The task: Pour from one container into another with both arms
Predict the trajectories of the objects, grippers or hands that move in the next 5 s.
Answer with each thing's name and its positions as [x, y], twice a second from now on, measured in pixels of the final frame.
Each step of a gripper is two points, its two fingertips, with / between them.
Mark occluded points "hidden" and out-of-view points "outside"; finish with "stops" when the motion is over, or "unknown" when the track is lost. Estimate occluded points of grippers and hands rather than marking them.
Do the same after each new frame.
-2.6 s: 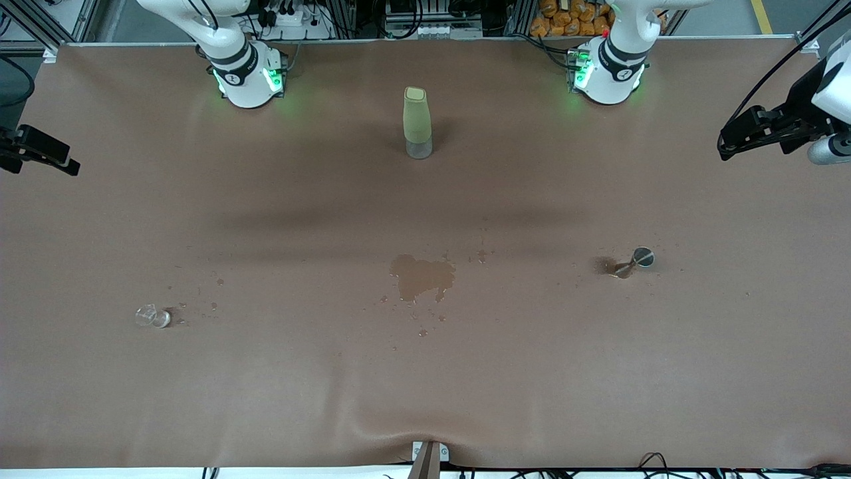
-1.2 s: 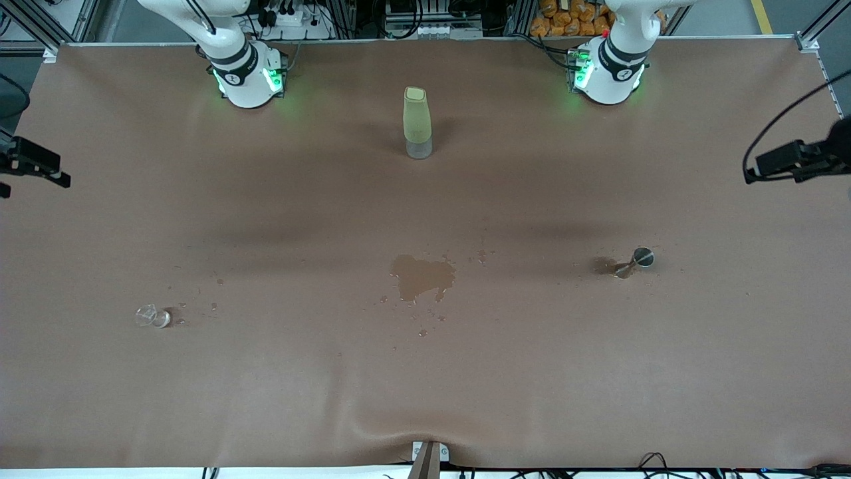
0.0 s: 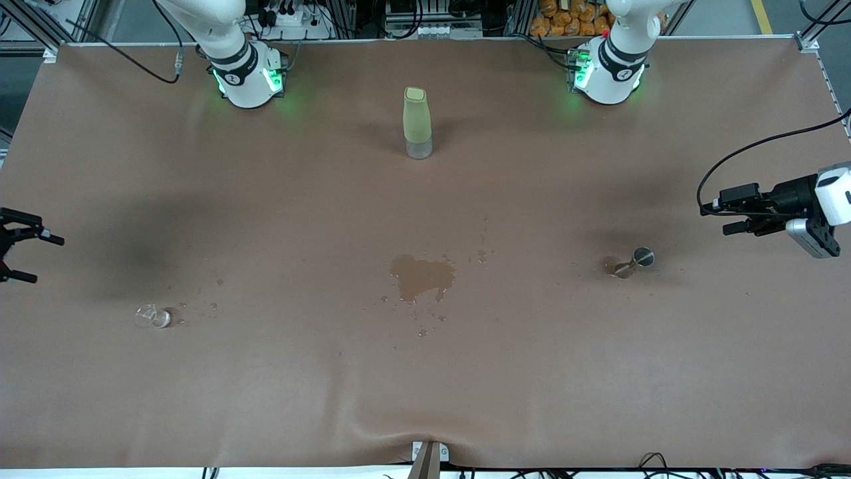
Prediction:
robot's left gripper: [701, 214]/[723, 231] [693, 218]/[704, 244] [684, 226]/[693, 256] [674, 243]/[680, 267] [656, 251]/[660, 270] [648, 256]/[652, 276] [638, 257]/[643, 276] [636, 258]/[640, 277] [633, 259]/[637, 277] [627, 262]/[631, 278] [626, 266]/[629, 275]
robot's right gripper: [36, 278]/[62, 244] [65, 300]/[87, 264] [84, 310]/[105, 275] [109, 315]/[130, 282] [120, 319]/[143, 287] [135, 324]/[158, 293] [144, 331]/[168, 300] [150, 336]/[174, 306] [154, 338]/[178, 308] [159, 337]/[178, 313] [169, 330]/[174, 323]

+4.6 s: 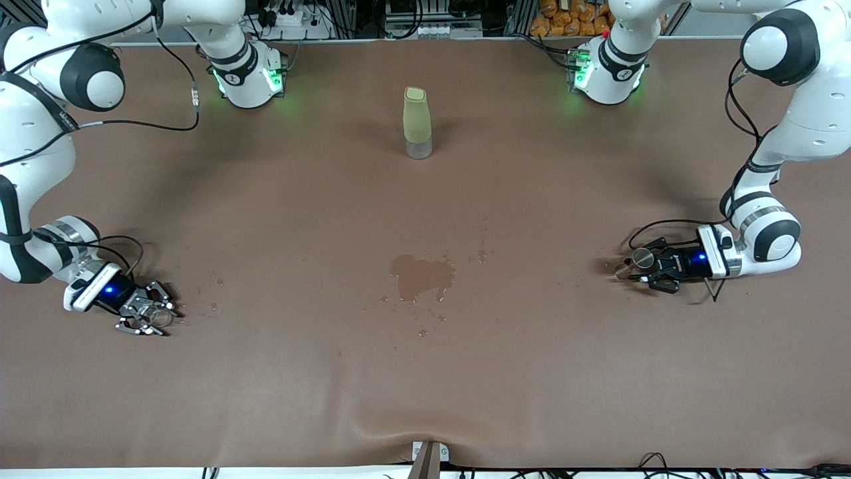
small clear glass: [154, 315] [156, 313] [174, 320] [192, 327] [216, 330] [257, 319] [298, 309] [339, 290] [380, 265] [418, 240] [423, 235]
metal jigger: [633, 262] [632, 266] [596, 269] [561, 272] [524, 276] [485, 283] [446, 289] [425, 293] [421, 294] stops
robot's left gripper: [626, 263]/[630, 278] [626, 266]/[628, 274] [613, 263]/[614, 270] [565, 265]/[564, 273] [508, 276]/[507, 284] [452, 287]/[451, 296] [437, 296]/[437, 305] [413, 292]/[414, 301] [414, 296]/[415, 305] stops
robot's right gripper: [163, 335]/[177, 317] [169, 329]/[173, 324] [171, 329]/[175, 324] [201, 336]/[205, 330] [236, 347]/[239, 341] [296, 345]/[298, 338] [338, 324]/[339, 316] [381, 292]/[382, 284] [427, 267]/[427, 259] [452, 247]/[453, 238] [458, 239]/[459, 231]

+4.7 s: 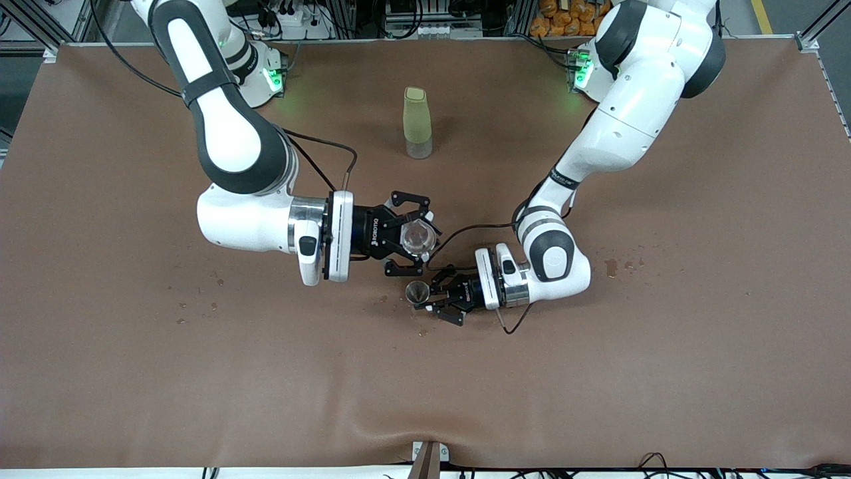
small clear glass: [419, 237] [426, 234] [429, 230] [429, 224] [434, 218] [437, 215] [437, 217] [436, 219] [435, 221] [436, 225] [440, 235]
metal jigger: [418, 295] [420, 298] [423, 301] [427, 302] [429, 298] [431, 296] [434, 294] stops
robot's left gripper: [412, 298]/[413, 306] [416, 302]/[417, 310] [417, 303]/[419, 312] [422, 304]/[424, 313] [424, 299]/[425, 308] [423, 297]/[424, 306] [428, 297]/[429, 305] stops
robot's right gripper: [453, 242]/[454, 234] [464, 238]/[465, 230] [464, 228]/[465, 220] [466, 222]/[468, 215] [471, 214]/[472, 207] [475, 210]/[477, 204] [475, 209]/[477, 204] [476, 208]/[477, 203] [478, 207]/[479, 202] [477, 213]/[478, 209] [482, 224]/[483, 220]

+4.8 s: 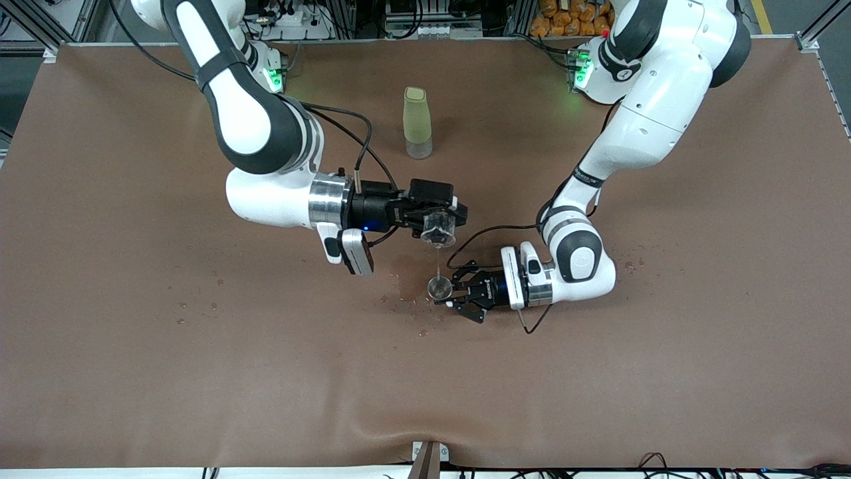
small clear glass: [439, 230] [442, 242] [444, 248] [444, 249] [445, 250] [445, 252] [444, 257] [446, 250] [448, 239] [449, 233] [429, 247]
metal jigger: [439, 291] [439, 291] [441, 291] [442, 291] [443, 291] [443, 291] [443, 291] [443, 291] [444, 292] [450, 295] [470, 295]
robot's left gripper: [433, 293]/[434, 301] [432, 292]/[433, 301] [433, 292]/[434, 301] [436, 292]/[437, 301] [436, 292]/[437, 300] [436, 292]/[437, 300] [436, 292]/[437, 301] [436, 292]/[437, 301] [437, 293]/[438, 301] [442, 296]/[443, 305] [458, 298]/[459, 307]
robot's right gripper: [480, 219]/[481, 214] [485, 231]/[486, 227] [487, 237]/[488, 234] [488, 237]/[488, 233] [490, 237]/[490, 234] [490, 239]/[490, 237] [489, 247]/[488, 245] [491, 246]/[491, 245] [494, 226]/[494, 224] [492, 225]/[492, 222] [481, 235]/[483, 231]

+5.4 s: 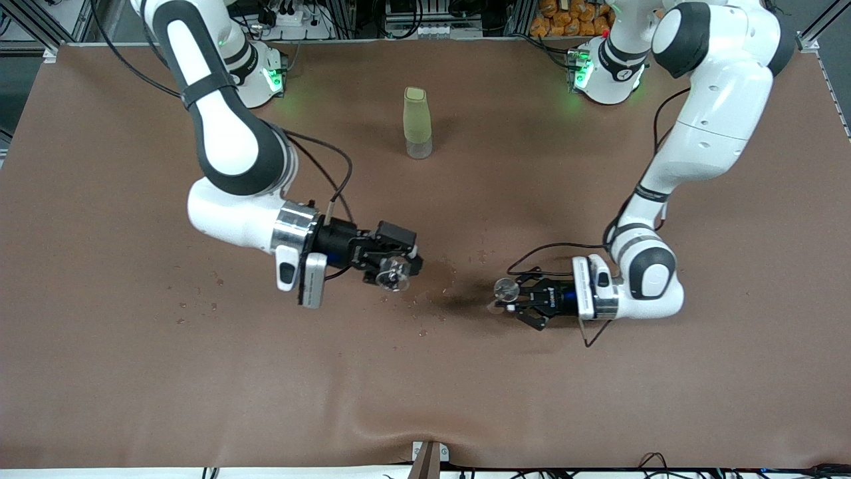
small clear glass: [394, 273] [335, 311] [276, 320] [226, 316] [197, 309] [177, 303] stops
metal jigger: [503, 294] [564, 280] [600, 271] [620, 266] [626, 262] stops
robot's left gripper: [493, 295]/[494, 303] [553, 281]/[553, 290] [600, 271]/[600, 279] [614, 262]/[614, 270] [620, 258]/[620, 266] [619, 258]/[619, 265] [618, 257]/[618, 265] [618, 257]/[618, 265] [618, 257]/[618, 265] [619, 257]/[619, 265] [630, 242]/[626, 274]
robot's right gripper: [433, 271]/[436, 266] [370, 311]/[373, 305] [301, 325]/[303, 318] [242, 320]/[244, 314] [217, 316]/[219, 310] [194, 315]/[199, 306] [180, 323]/[194, 290] [156, 323]/[167, 286] [146, 328]/[157, 289] [145, 318]/[165, 277] [131, 287]/[163, 250]

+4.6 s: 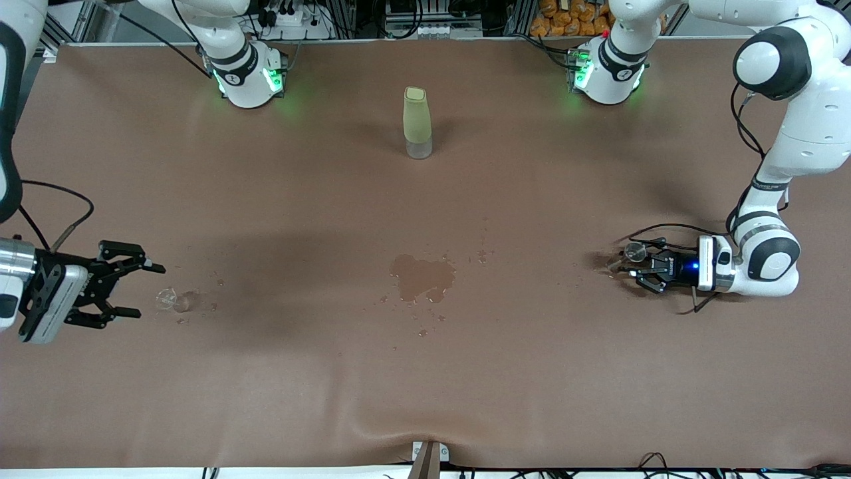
robot's left gripper: [620, 255]/[619, 268] [639, 239]/[633, 273] [672, 237]/[665, 273] [694, 242]/[691, 277] [700, 236]/[709, 271] [694, 241]/[708, 274] [666, 242]/[689, 273] [659, 241]/[684, 270] [661, 238]/[690, 269] [668, 235]/[702, 263] [662, 220]/[704, 238]
robot's right gripper: [141, 313]/[164, 272] [127, 275]/[162, 239] [80, 218]/[129, 197] [31, 171]/[82, 167] [27, 161]/[78, 165] [20, 155]/[71, 160] [30, 157]/[82, 160] stops

